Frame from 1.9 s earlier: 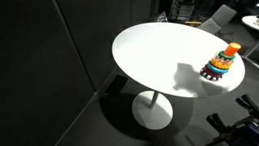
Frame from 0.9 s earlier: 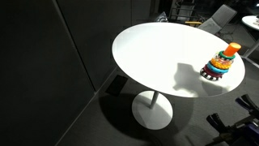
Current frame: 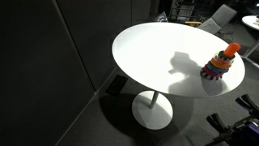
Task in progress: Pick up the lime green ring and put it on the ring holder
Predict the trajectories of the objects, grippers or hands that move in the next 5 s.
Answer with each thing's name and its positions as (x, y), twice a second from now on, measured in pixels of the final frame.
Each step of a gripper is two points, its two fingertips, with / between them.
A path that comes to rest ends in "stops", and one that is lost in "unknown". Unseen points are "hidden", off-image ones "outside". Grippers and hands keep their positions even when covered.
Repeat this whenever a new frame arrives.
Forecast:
gripper: outside outside outside (238, 4)/(223, 7) (237, 4)/(222, 7) (237, 8)/(221, 11) (236, 21)/(220, 24) (233, 35)/(218, 37) (231, 44)/(217, 46) (229, 46)/(215, 47) (228, 47)/(215, 47)

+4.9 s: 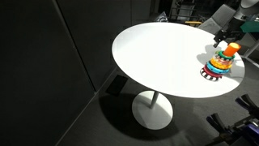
lime green ring: (221, 55) (221, 55) (221, 55) (221, 55) (221, 55) (221, 53) (222, 49) (221, 41) (221, 36) (223, 36) (230, 36)
gripper: (228, 47)/(215, 47) (228, 49)/(215, 50) (227, 52)/(214, 53) (224, 54)/(211, 55) (220, 55)/(210, 56) (215, 54)/(212, 54) (218, 49)/(216, 49) (221, 40)/(219, 41) (217, 37)/(214, 37) (218, 36)/(216, 37) (227, 37)/(226, 38)

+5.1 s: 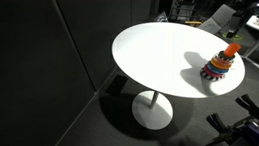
lime green ring: (232, 36) (241, 38) (237, 39) (235, 40) (235, 42) (237, 44) stops
gripper: (231, 37)/(229, 38) (241, 40)/(239, 41) (238, 41)/(236, 42) (235, 41)/(234, 42) (236, 43)/(234, 44) (236, 46)/(235, 47) (237, 47)/(235, 48) (236, 46)/(234, 47) (236, 45)/(234, 47) (240, 43)/(234, 48) (242, 42)/(234, 48)

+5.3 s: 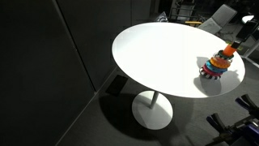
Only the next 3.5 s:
lime green ring: (234, 45) (233, 45) (234, 46) (233, 46) (231, 47) (229, 53) stops
gripper: (242, 42)/(234, 48) (240, 43)/(232, 48) (235, 43)/(229, 47) (233, 44)/(227, 47) (230, 47)/(226, 49) (227, 47)/(227, 47) (228, 47)/(226, 48) (234, 43)/(228, 47)

